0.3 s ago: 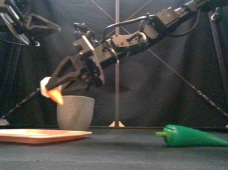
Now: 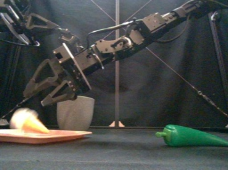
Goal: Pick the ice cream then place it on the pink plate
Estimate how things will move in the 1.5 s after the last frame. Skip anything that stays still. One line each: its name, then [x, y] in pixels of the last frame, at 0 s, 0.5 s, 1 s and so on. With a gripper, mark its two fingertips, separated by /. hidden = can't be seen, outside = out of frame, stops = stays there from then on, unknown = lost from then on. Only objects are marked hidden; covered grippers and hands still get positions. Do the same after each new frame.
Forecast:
toy ice cream cone: [28, 122] [17, 125] [14, 126] [14, 126]
right gripper: [25, 96]/[42, 104] [59, 62]/[69, 75] [110, 23]/[111, 42] [155, 10]/[154, 16]

